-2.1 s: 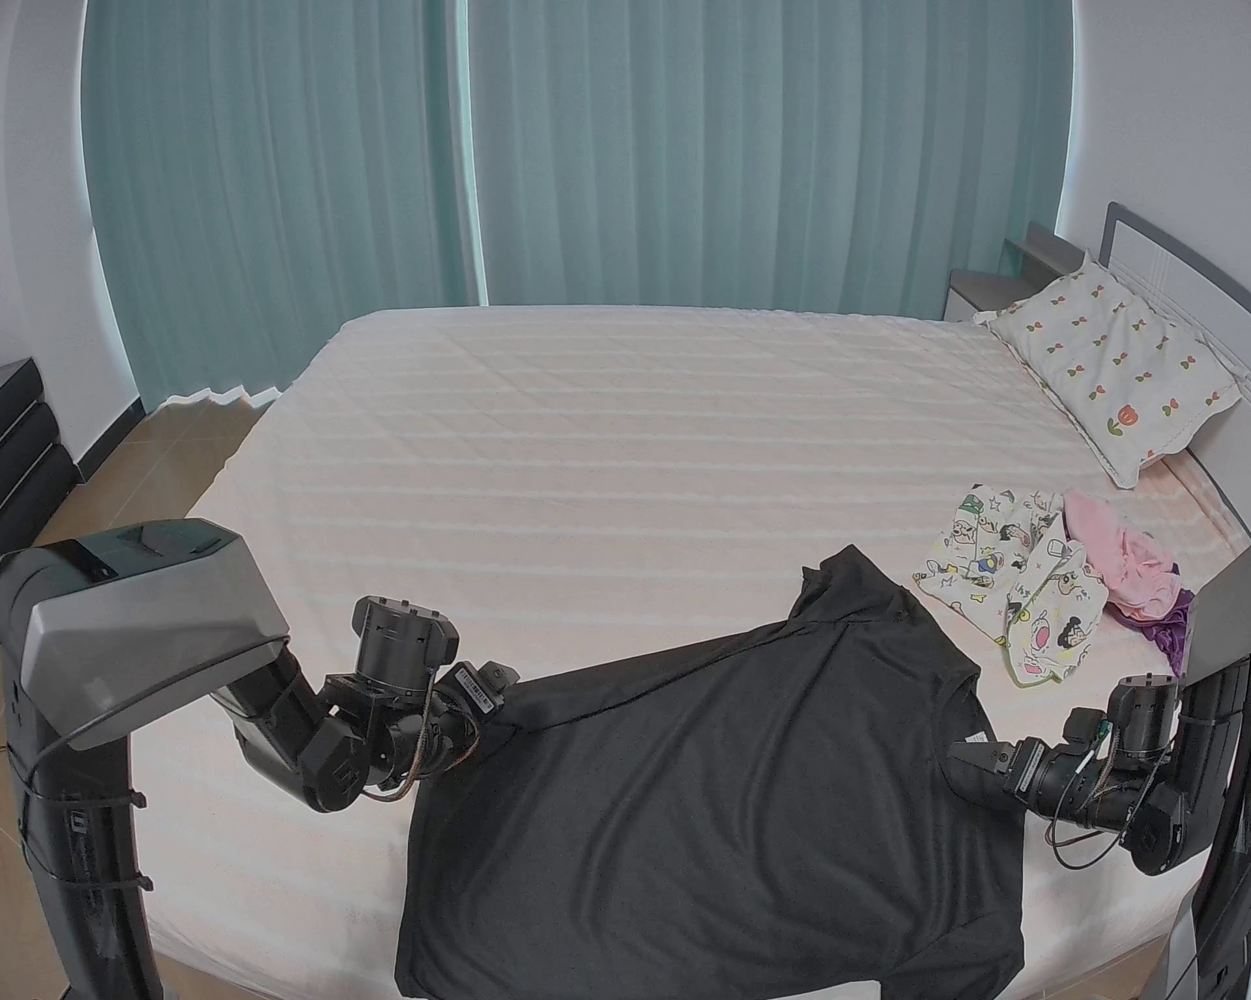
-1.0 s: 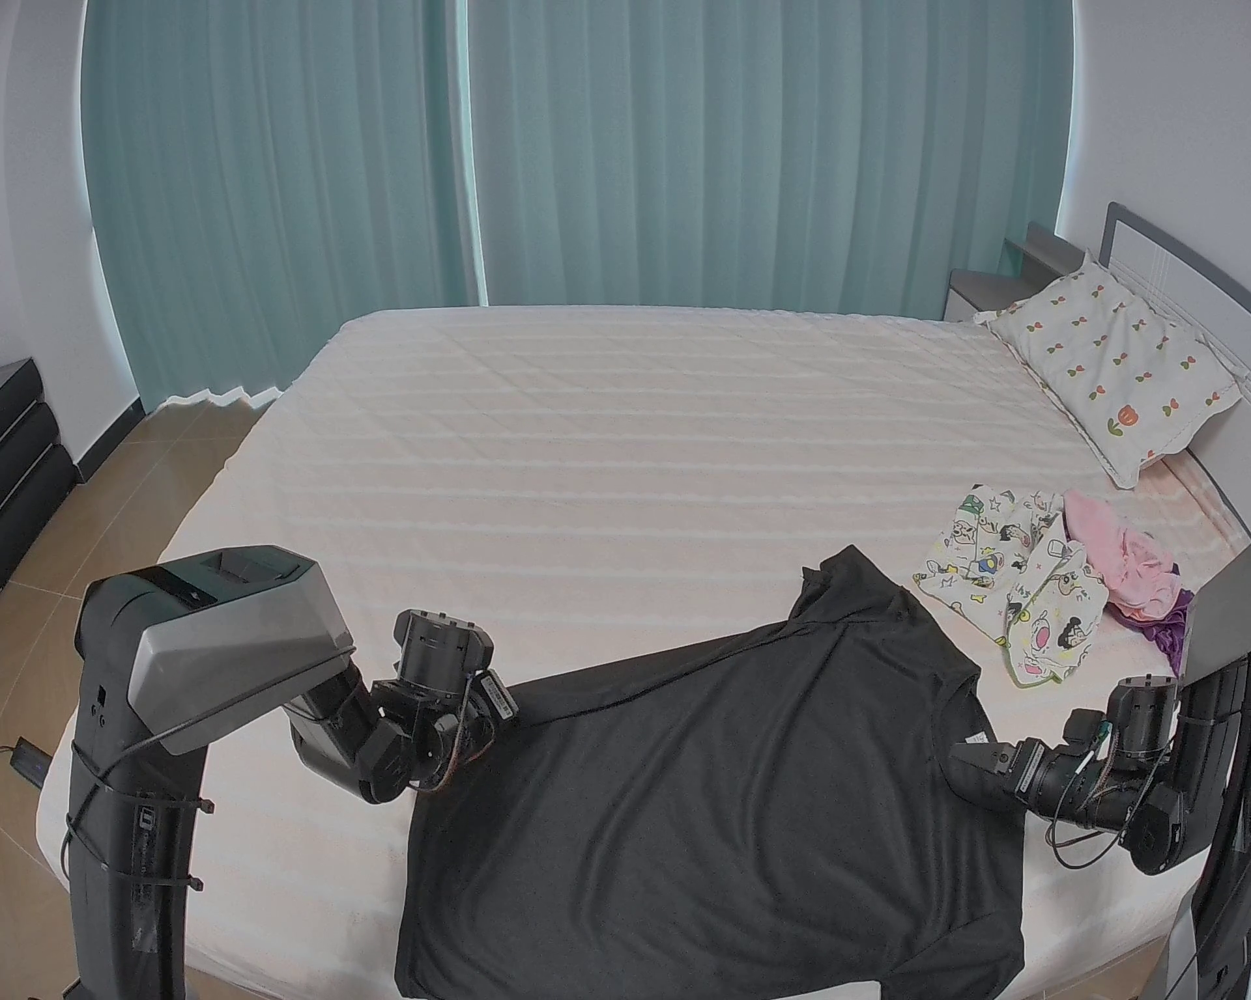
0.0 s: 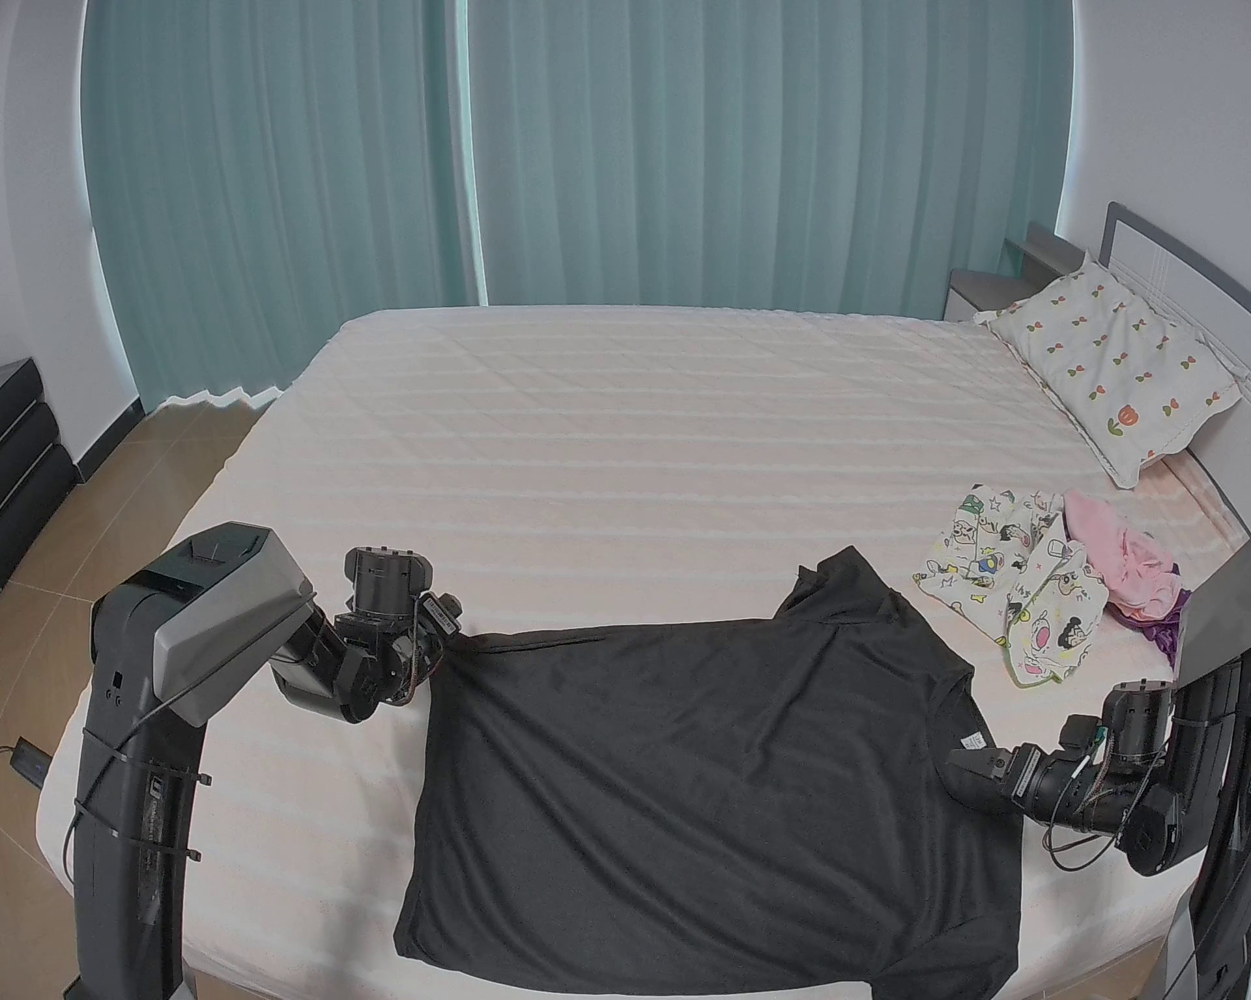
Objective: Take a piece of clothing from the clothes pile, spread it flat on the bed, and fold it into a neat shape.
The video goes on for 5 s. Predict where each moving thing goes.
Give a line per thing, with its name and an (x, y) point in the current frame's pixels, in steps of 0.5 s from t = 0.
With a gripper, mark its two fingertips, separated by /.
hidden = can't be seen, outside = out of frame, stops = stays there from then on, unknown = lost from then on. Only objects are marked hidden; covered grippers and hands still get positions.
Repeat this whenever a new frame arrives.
robot's left gripper: (399, 651)/(452, 605) (377, 707)/(432, 649) (397, 800)/(452, 730) (408, 815)/(463, 747) (418, 839)/(475, 774) stops
robot's right gripper: (954, 754)/(997, 786) (956, 751)/(998, 783) (955, 674)/(994, 711) (916, 575)/(961, 618) (874, 553)/(923, 590) (863, 570)/(910, 598) (911, 621)/(913, 623) (910, 627)/(954, 648) (882, 563)/(931, 602) (873, 583)/(904, 605) (894, 529)/(896, 531)

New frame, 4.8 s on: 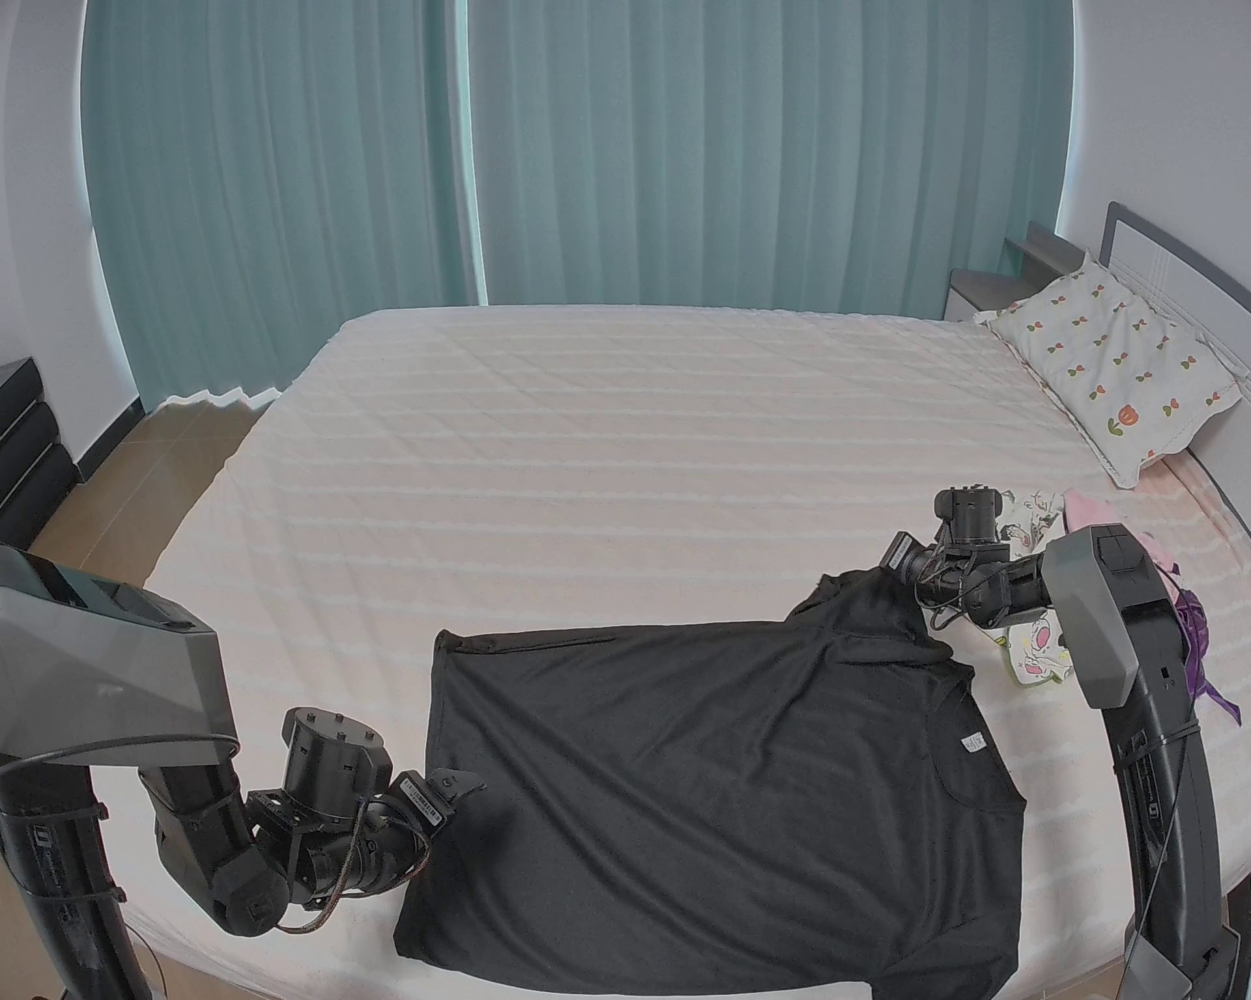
black T-shirt: (721, 801) (722, 798) (723, 795) (723, 789) (725, 729) (722, 693) (721, 687) (721, 687) (720, 686) stops
robot's left gripper: (419, 846)/(477, 783) (419, 846)/(477, 782) (419, 846)/(477, 782) (417, 846)/(475, 782) (416, 868)/(482, 812) (405, 855)/(481, 813) (410, 806)/(482, 766) (436, 769)/(440, 766) (424, 746)/(427, 743) stops
robot's right gripper: (887, 565)/(890, 567) (899, 529)/(902, 532) (887, 518)/(931, 559) (909, 579)/(955, 624) (953, 665)/(999, 716) (971, 712)/(1003, 771) (967, 734)/(1000, 789) (954, 766)/(1004, 796) (948, 766)/(999, 796) (964, 749)/(977, 757) (964, 682)/(967, 684)

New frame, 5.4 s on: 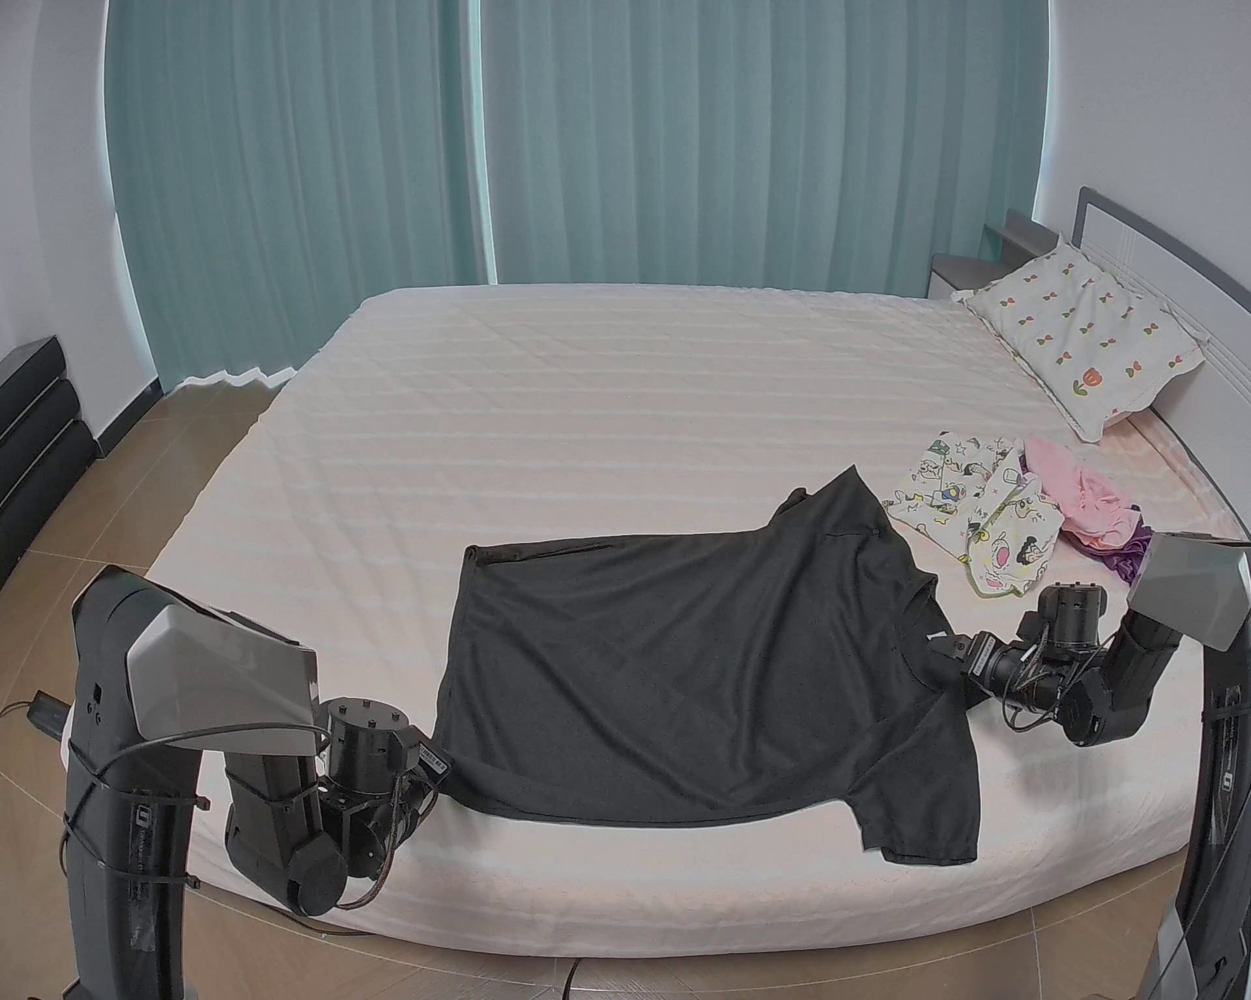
black T-shirt: (715, 672) (715, 673) (715, 674) (715, 674) (715, 674) (719, 676) (722, 685) (725, 704) (727, 723) (727, 745) (728, 733)
robot's left gripper: (419, 752)/(422, 748) (420, 752)/(423, 749) (420, 753)/(423, 750) (421, 752)/(424, 749) (422, 752)/(425, 748) (421, 750)/(424, 747) (407, 774)/(411, 771) (406, 834)/(411, 833) (408, 886)/(413, 885) (399, 932)/(405, 932) (407, 875)/(413, 875)
robot's right gripper: (936, 642)/(982, 675) (951, 734)/(995, 774) (944, 817)/(999, 841) (927, 801)/(984, 824) (930, 827)/(970, 840) (969, 843)/(972, 844) (1004, 857)/(1007, 858) (1017, 874)/(1021, 874) (1026, 896)/(1030, 895) (1039, 906)/(1043, 905) (1044, 843)/(1048, 842)

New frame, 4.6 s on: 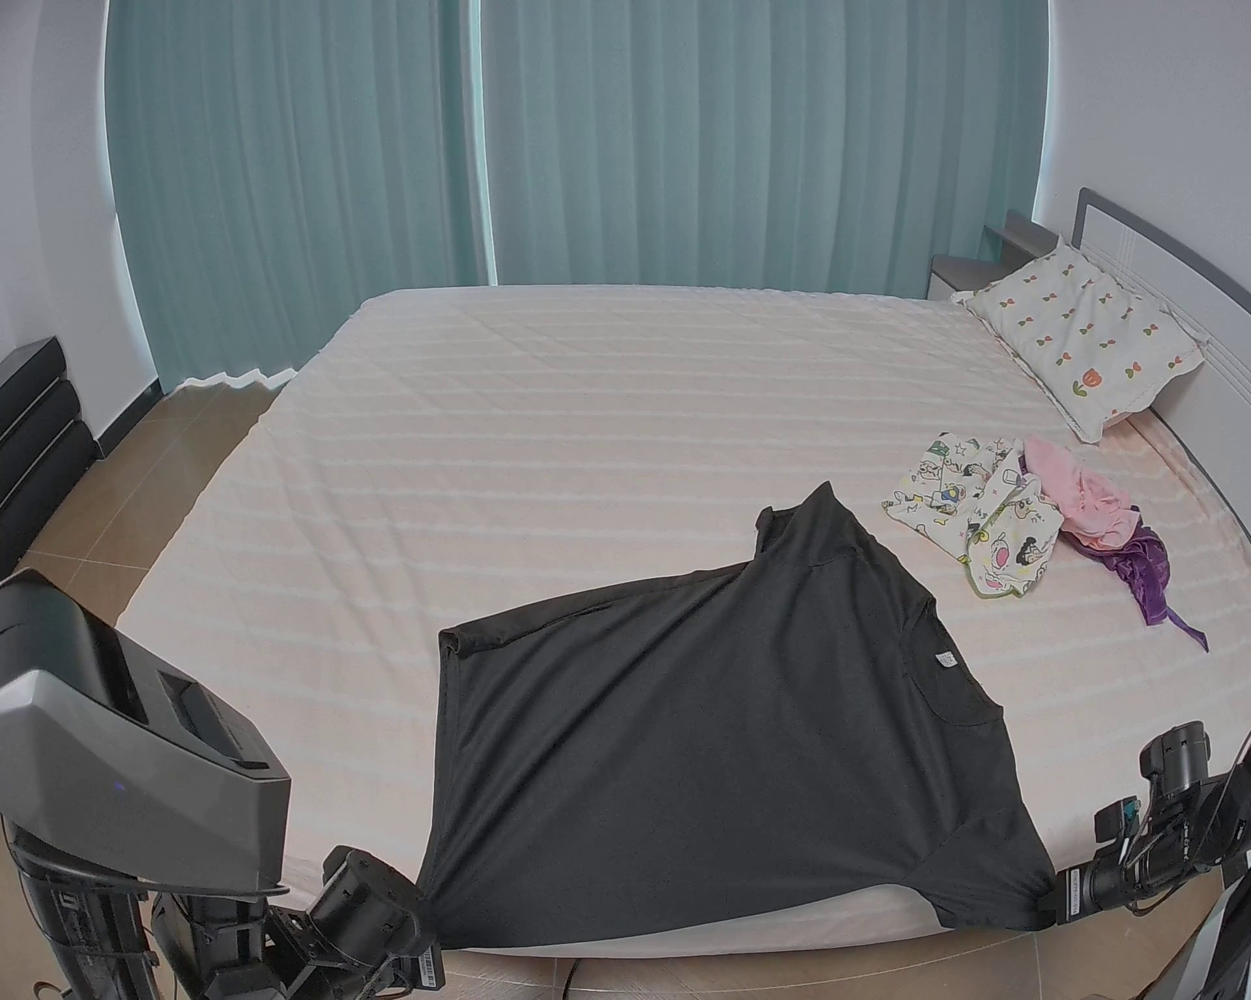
black T-shirt: (727, 750) (729, 728) (730, 707) (730, 689) (726, 684) stops
robot's left gripper: (403, 933)/(408, 934) (408, 858)/(413, 858) (394, 781)/(399, 780) (407, 750)/(411, 748) (419, 726)/(424, 724) (431, 707)/(435, 705) (390, 732)/(455, 689) (397, 773)/(453, 715) (410, 790)/(468, 731) stops
robot's right gripper: (1043, 901)/(1046, 900) (1044, 824)/(1048, 823) (1030, 710)/(1033, 710) (1013, 666)/(1016, 667) (997, 656)/(1000, 657) (986, 650)/(989, 651) (956, 651)/(1006, 686) (965, 645)/(1001, 708) (942, 646)/(979, 705) (943, 660)/(983, 717) (943, 688)/(986, 743)

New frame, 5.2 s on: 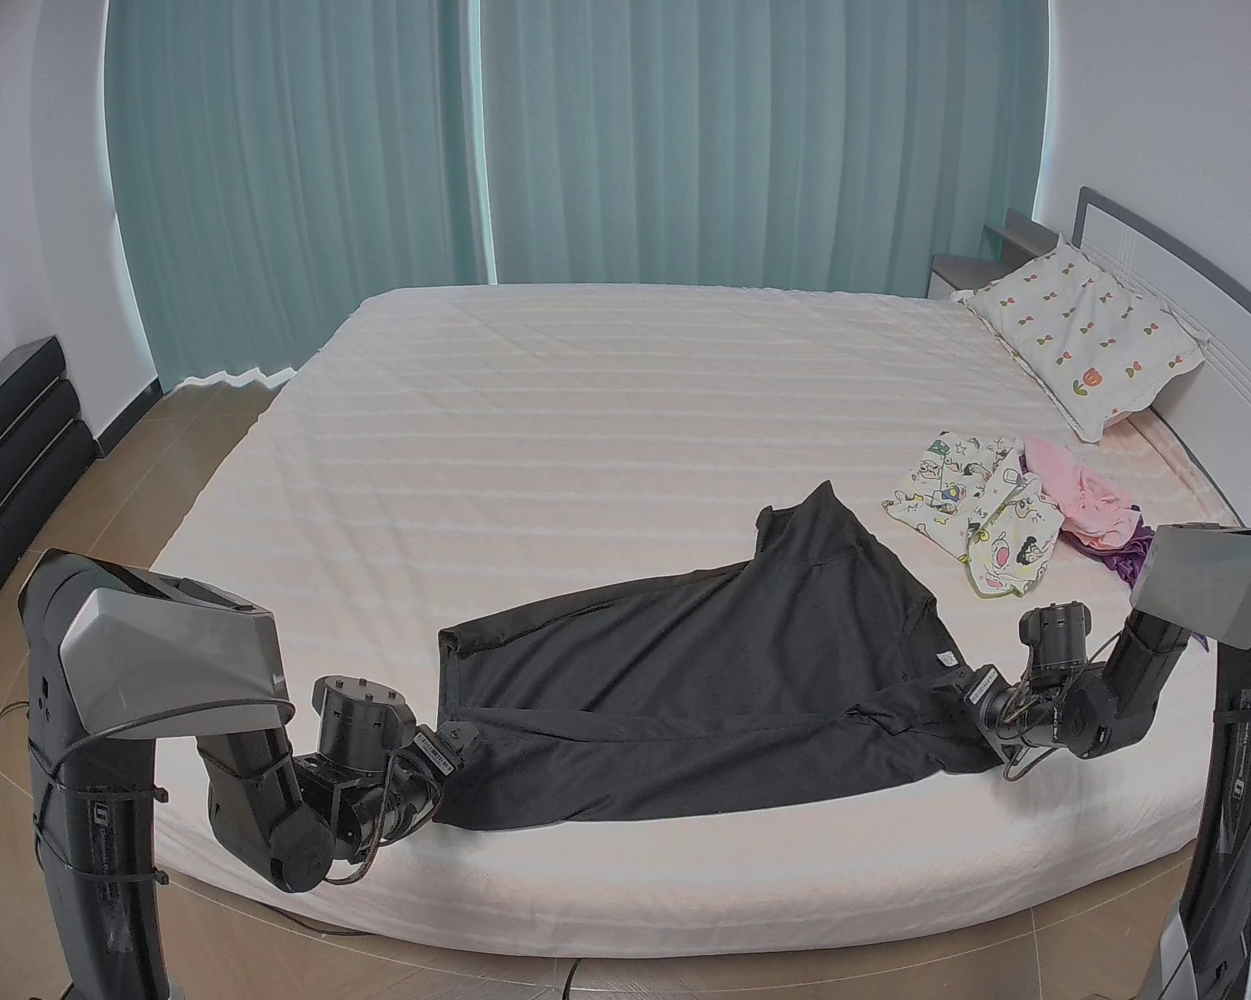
black T-shirt: (723, 680) (723, 680) (723, 680) (723, 680) (723, 680) (723, 680) (676, 681) (638, 686) stops
robot's right gripper: (939, 686)/(982, 740) (954, 696)/(963, 708) (966, 699)/(968, 702) (956, 673)/(997, 728) (972, 653)/(1010, 711) (970, 658)/(1009, 715) (965, 654)/(1005, 710) (920, 645)/(962, 699) (824, 653)/(875, 699) (840, 658)/(893, 699) (843, 684)/(857, 693)

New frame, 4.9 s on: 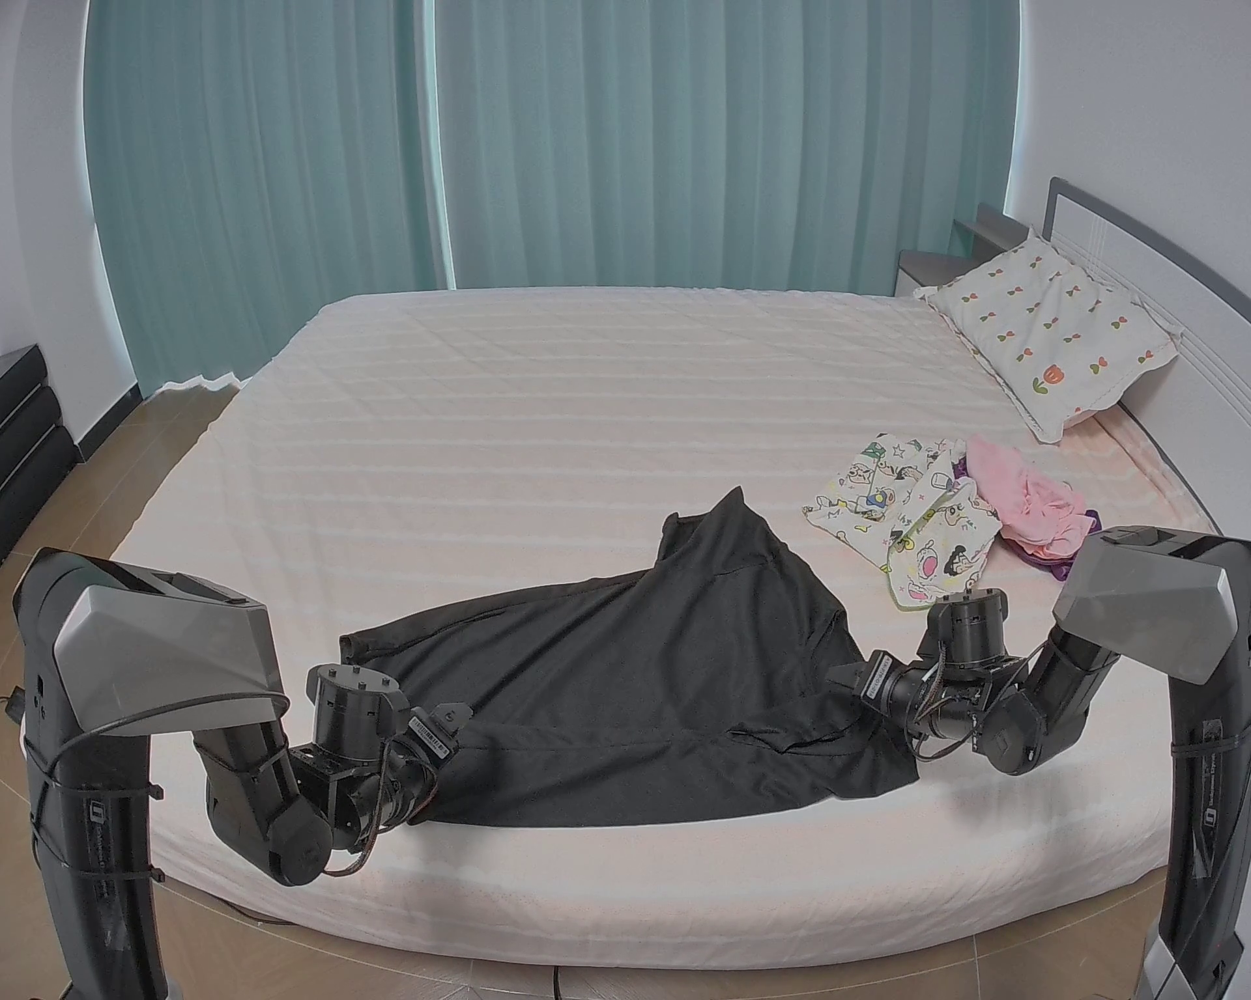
robot's left gripper: (408, 771)/(465, 712) (400, 765)/(455, 705) (400, 765)/(454, 705) (399, 766)/(454, 705) (398, 765)/(453, 705) (380, 754)/(433, 694) (338, 736)/(389, 677) (333, 733)/(384, 673) (316, 730)/(368, 673) (308, 741)/(359, 685) (309, 746)/(360, 691)
robot's right gripper: (833, 672)/(870, 697) (866, 701)/(869, 703) (888, 678)/(891, 680) (908, 696)/(911, 697) (910, 739)/(937, 745) (874, 711)/(937, 733) (827, 716)/(890, 738) (826, 719)/(868, 734) (872, 719)/(875, 720) (880, 701)/(883, 702) (880, 704)/(883, 706)

